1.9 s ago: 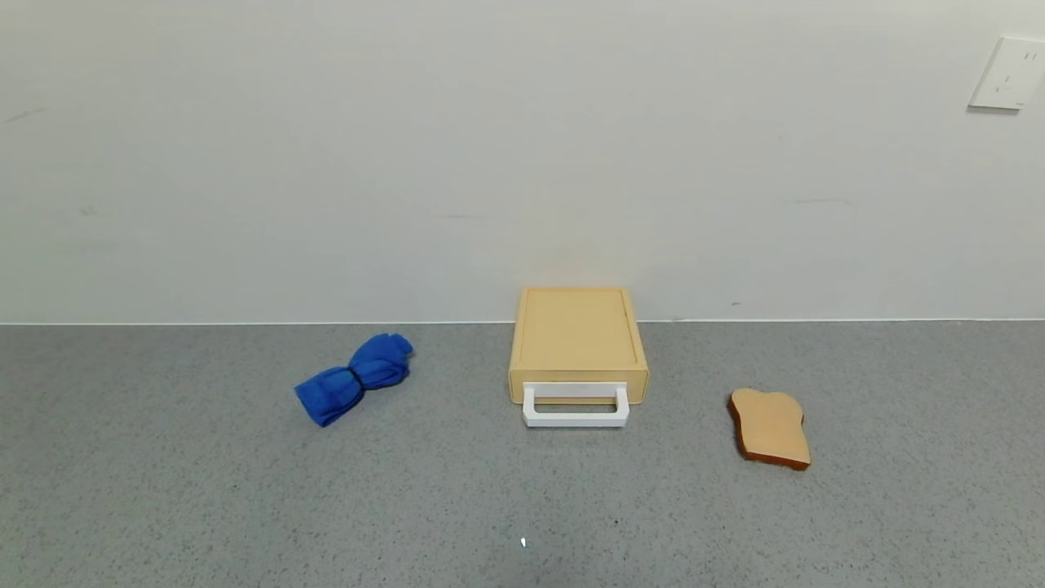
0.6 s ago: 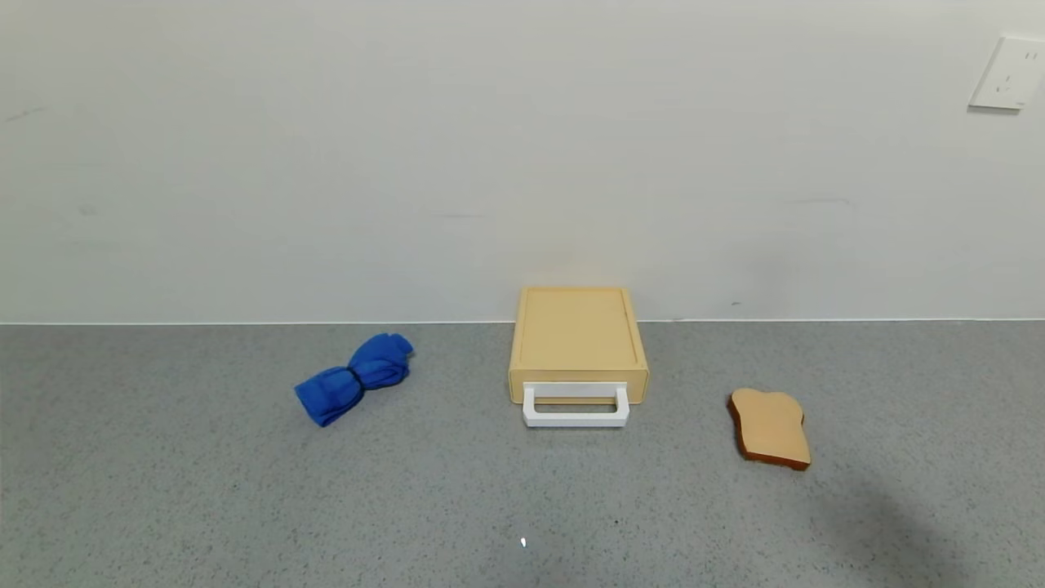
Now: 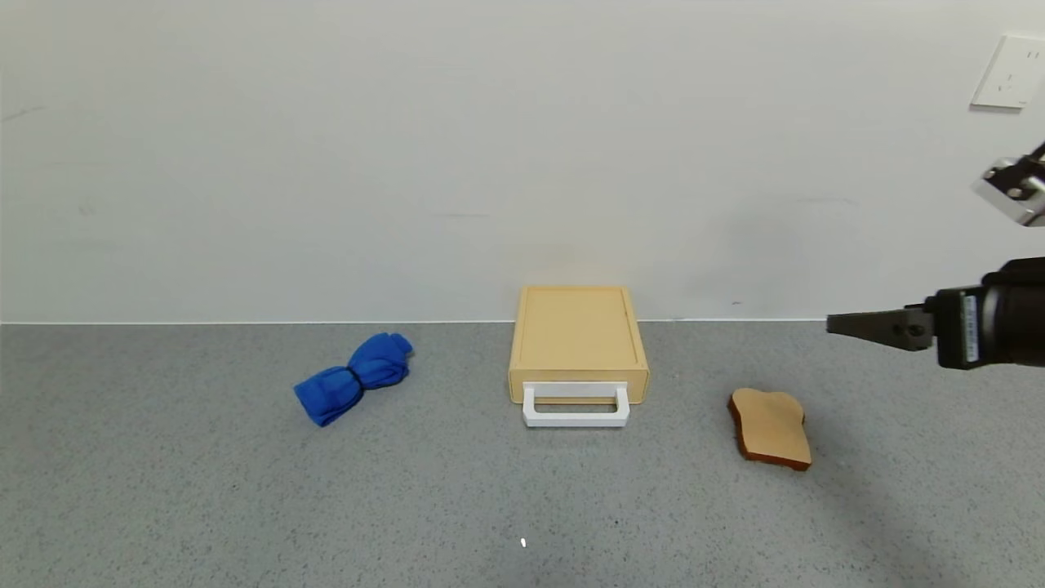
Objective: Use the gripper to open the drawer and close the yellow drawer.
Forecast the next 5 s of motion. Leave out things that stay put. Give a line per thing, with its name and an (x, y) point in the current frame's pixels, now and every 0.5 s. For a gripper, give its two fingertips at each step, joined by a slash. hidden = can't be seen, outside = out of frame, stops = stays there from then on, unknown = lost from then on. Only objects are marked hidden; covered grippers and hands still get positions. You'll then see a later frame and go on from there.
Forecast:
yellow drawer with white handle: (578, 356) (578, 356) (578, 356) (578, 356) (578, 356) (578, 356) (578, 357) (578, 359) (578, 361) (578, 376) (578, 394)
robot's right gripper: (817, 328)/(891, 318) (661, 365)/(733, 352) (580, 400)/(654, 389) (534, 438)/(603, 408) (532, 443)/(592, 405) (530, 436)/(587, 399) (531, 439)/(586, 405) (527, 442)/(583, 409) (526, 455)/(585, 422) (521, 480)/(585, 448) (518, 502)/(587, 472)

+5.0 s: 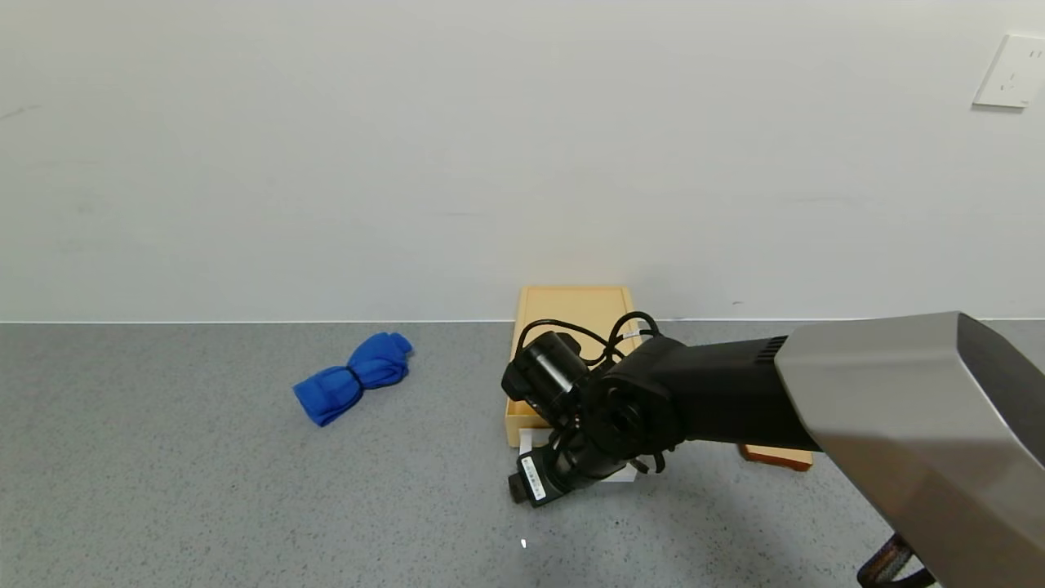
yellow drawer with white handle: (578, 394) (579, 417) (578, 431) (581, 450) stops
robot's right gripper: (518, 502)/(587, 472) (513, 529)/(589, 499) (506, 540)/(587, 514) (507, 560)/(591, 534) (507, 549)/(593, 522) (524, 513)/(624, 485) (646, 480)/(756, 458) (797, 420)/(885, 419) (820, 402)/(906, 409) (802, 414)/(889, 416) (705, 497)/(801, 473)

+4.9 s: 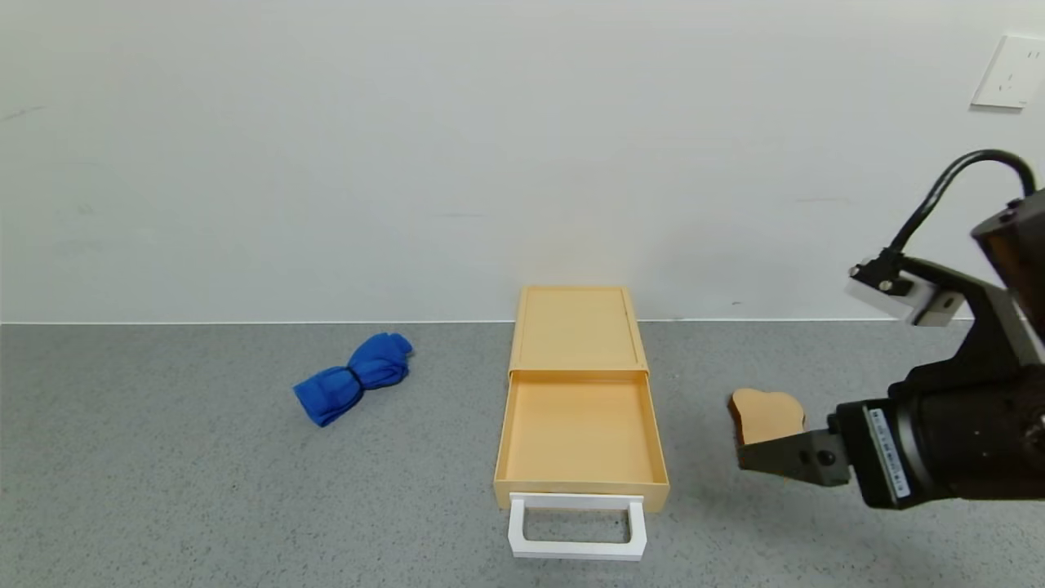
yellow drawer with white handle: (581, 451) (581, 451) (581, 451) (581, 451) (581, 451) (581, 442) (580, 424) (580, 399) (579, 384) (578, 369) (578, 360)
robot's right gripper: (740, 465)/(833, 449) (620, 561)/(720, 521) (541, 544)/(641, 518) (533, 526)/(625, 514) (535, 516)/(620, 509) (536, 494)/(619, 489) (541, 475)/(620, 469) (542, 449)/(617, 444) (542, 430)/(613, 425) (541, 409)/(609, 404) (544, 392)/(609, 387)

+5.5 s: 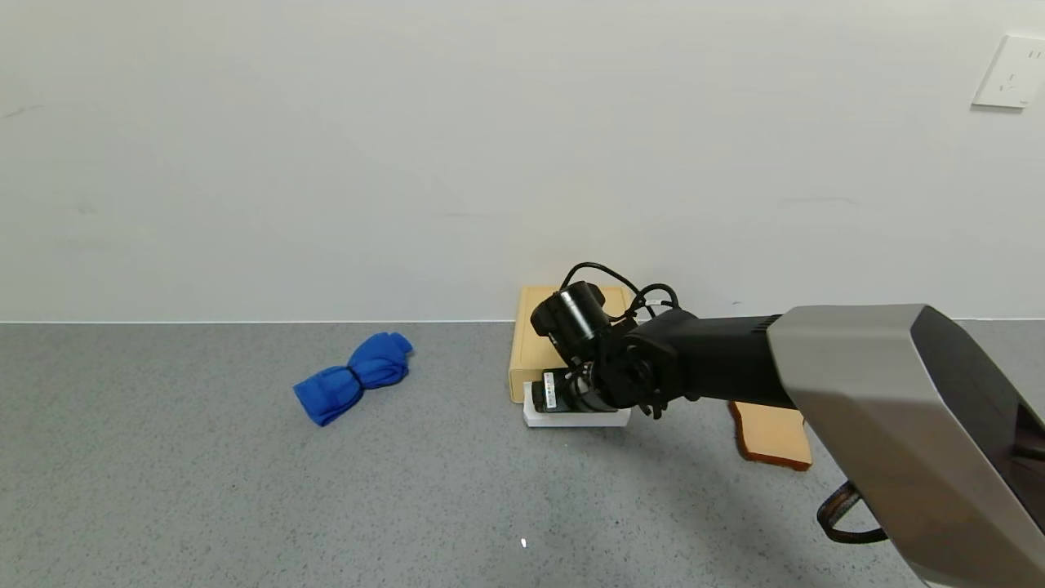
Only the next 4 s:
robot's right gripper: (544, 393)/(609, 387) (544, 368)/(614, 362) (591, 294)/(680, 293) (786, 251)/(899, 262) outside outside outside outside outside

